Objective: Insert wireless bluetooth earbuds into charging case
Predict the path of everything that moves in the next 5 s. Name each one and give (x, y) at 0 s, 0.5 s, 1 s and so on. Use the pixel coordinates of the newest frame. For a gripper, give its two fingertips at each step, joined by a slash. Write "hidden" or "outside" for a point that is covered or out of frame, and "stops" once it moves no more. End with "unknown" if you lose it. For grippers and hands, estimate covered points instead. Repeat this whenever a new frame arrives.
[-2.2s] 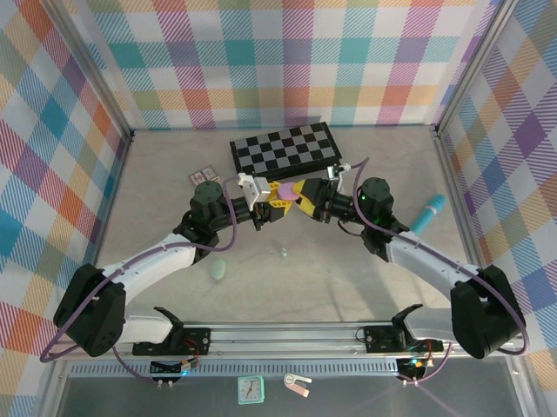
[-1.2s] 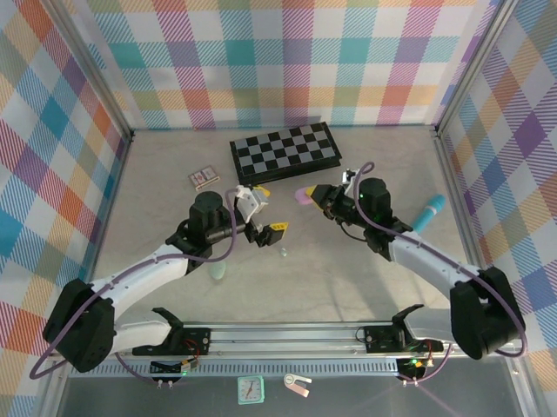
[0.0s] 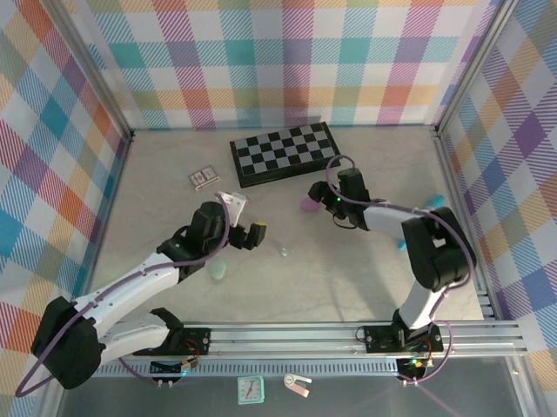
mint green earbud charging case: (218, 268) (218, 268) (218, 268) (218, 268) (225, 264) (244, 237) (256, 223) (261, 219) (268, 214) (275, 215) (277, 220)
robot's left gripper: (233, 209)/(261, 224) (205, 238)/(235, 239) (210, 256)/(231, 259) (213, 265)/(230, 267) (218, 266)/(229, 267) (241, 234)/(251, 231) (257, 216)/(265, 211) (259, 217)/(267, 211) (257, 214)/(274, 200) (266, 198)/(278, 196) (274, 214)/(279, 215)
robot's right gripper: (315, 190)/(331, 200) (319, 194)/(340, 200) (320, 201)/(341, 206) (320, 202)/(341, 207) (318, 203)/(340, 208) (291, 219)/(310, 214) (272, 228)/(287, 221) (264, 219)/(271, 216) (269, 216)/(272, 214) (284, 220)/(284, 219) (284, 219)/(284, 217)

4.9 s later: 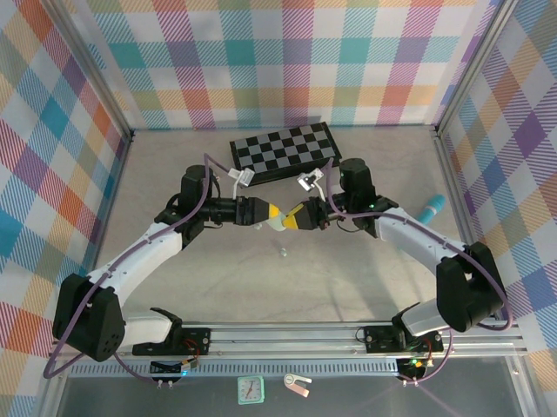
mint green earbud charging case: (277, 221) (276, 216) (278, 203) (281, 190) (282, 188) (294, 186) (294, 191) (289, 196) stops
robot's left gripper: (274, 212)/(279, 213) (275, 216)/(277, 217) (274, 208)/(276, 207) (280, 190)/(281, 188) (281, 189)/(283, 187) (265, 177)/(280, 198) (276, 183)/(287, 210) (287, 186)/(292, 210) (290, 192)/(293, 209) stops
robot's right gripper: (284, 220)/(284, 218) (283, 217)/(283, 216) (283, 208)/(287, 203) (287, 183)/(288, 185) (288, 178)/(287, 180) (301, 178)/(301, 179) (299, 183)/(299, 186) (294, 186)/(293, 189) stops

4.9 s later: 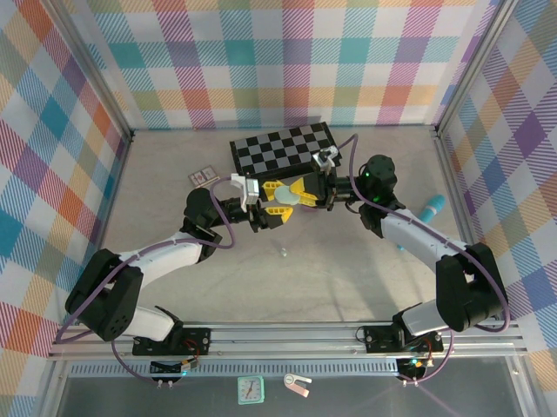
mint green earbud charging case: (287, 195) (287, 196) (289, 197) (286, 199) (285, 202) (284, 204) (284, 205) (284, 206) (284, 204) (284, 202) (275, 203)
robot's left gripper: (291, 191)/(294, 209) (292, 193)/(294, 207) (293, 195)/(295, 207) (290, 196)/(291, 209) (290, 202)/(291, 214) (289, 203)/(290, 215) (288, 204)/(289, 217) (288, 205)/(289, 217) (288, 204)/(289, 215) (288, 206)/(289, 218) (278, 206)/(280, 217)
robot's right gripper: (292, 184)/(292, 188) (292, 186)/(291, 189) (293, 182)/(292, 192) (300, 186)/(309, 182) (288, 216)/(302, 188) (289, 205)/(306, 179) (291, 198)/(310, 170) (289, 210)/(303, 180) (292, 200)/(310, 171) (291, 191)/(312, 163) (319, 186)/(339, 166)

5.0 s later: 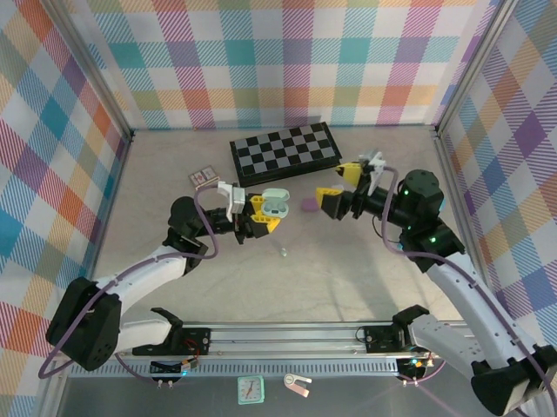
mint green earbud charging case: (275, 203) (267, 204) (262, 202) stops
mint green earbud: (284, 252) (284, 252) (284, 252) hidden hidden (281, 246) (280, 246) (279, 246) (281, 245) (285, 242) (288, 241)
robot's left gripper: (278, 206)/(279, 217) (272, 206)/(274, 218) (265, 203)/(267, 216) stops
robot's right gripper: (320, 185)/(340, 166) (308, 204)/(324, 209) (282, 236)/(296, 240) (270, 251)/(283, 257) (272, 250)/(285, 255) (275, 238)/(287, 244) (278, 238)/(288, 243) (278, 236)/(285, 240) (278, 238)/(283, 242) (279, 238)/(283, 241) (293, 230)/(298, 232)

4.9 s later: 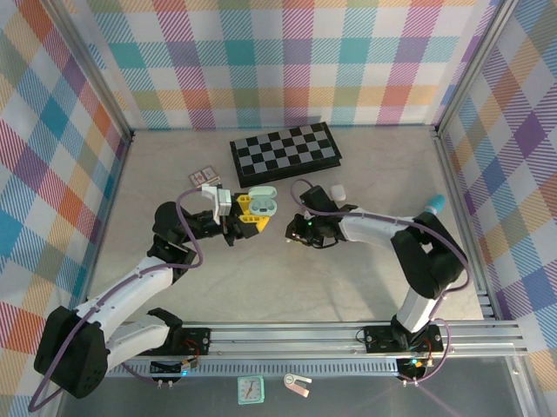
mint green earbud charging case: (262, 201) (269, 202) (277, 208) (285, 211) (290, 212) (288, 211) (283, 208) (277, 206) (265, 207) (252, 217) (234, 202)
mint green earbud: (288, 241) hidden hidden (297, 215) (295, 216) (292, 216) (288, 214) (283, 212) (272, 213) (259, 221) (241, 207)
robot's left gripper: (266, 203)/(268, 215) (272, 204)/(275, 215) (279, 211)/(282, 222) (289, 216)/(291, 227) (292, 216)/(294, 226) (292, 216)/(294, 227) (292, 216)/(294, 227) (280, 208)/(282, 219) (268, 209)/(271, 221) (254, 218)/(257, 231) (235, 206)/(241, 217)
robot's right gripper: (290, 233)/(294, 235) (307, 227)/(313, 228) (313, 211)/(318, 211) (304, 213)/(309, 210) (298, 212)/(301, 209) (298, 214)/(303, 211) (297, 214)/(306, 206) (327, 192)/(337, 192) (290, 200)/(300, 199) (261, 210)/(270, 205) (254, 217)/(261, 210)

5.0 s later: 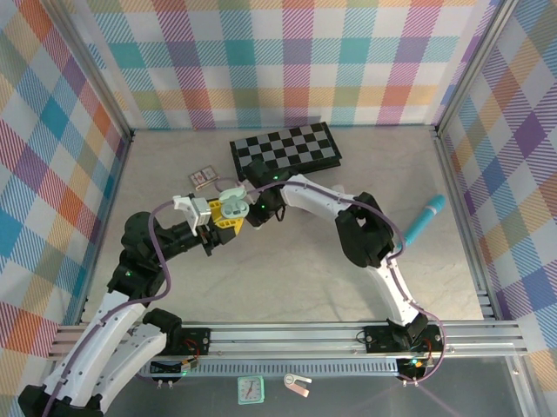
mint green earbud charging case: (234, 202) (231, 202) (231, 202) (232, 201) (240, 199) (255, 198) (268, 194) (280, 188) (292, 182) stops
mint green earbud: (241, 207) (239, 206) (238, 206) (239, 205) (247, 203) (262, 202) hidden hidden hidden hidden hidden
mint green earbud: (258, 226) hidden hidden hidden hidden hidden hidden hidden (288, 186) stops
robot's left gripper: (235, 206)/(241, 217) (232, 205)/(238, 216) (232, 205)/(238, 216) (232, 204)/(239, 215) (238, 202)/(244, 213) (258, 202)/(263, 212) (269, 193)/(275, 203) (282, 189)/(288, 199) (296, 186)/(301, 196) (299, 182)/(305, 192) (299, 181)/(305, 190)
robot's right gripper: (254, 218)/(261, 210) (251, 227)/(257, 219) (254, 225)/(257, 221) (257, 225)/(260, 222) (290, 209)/(294, 208) (314, 187)/(317, 186) (306, 176)/(309, 175) (292, 172)/(294, 171) stops

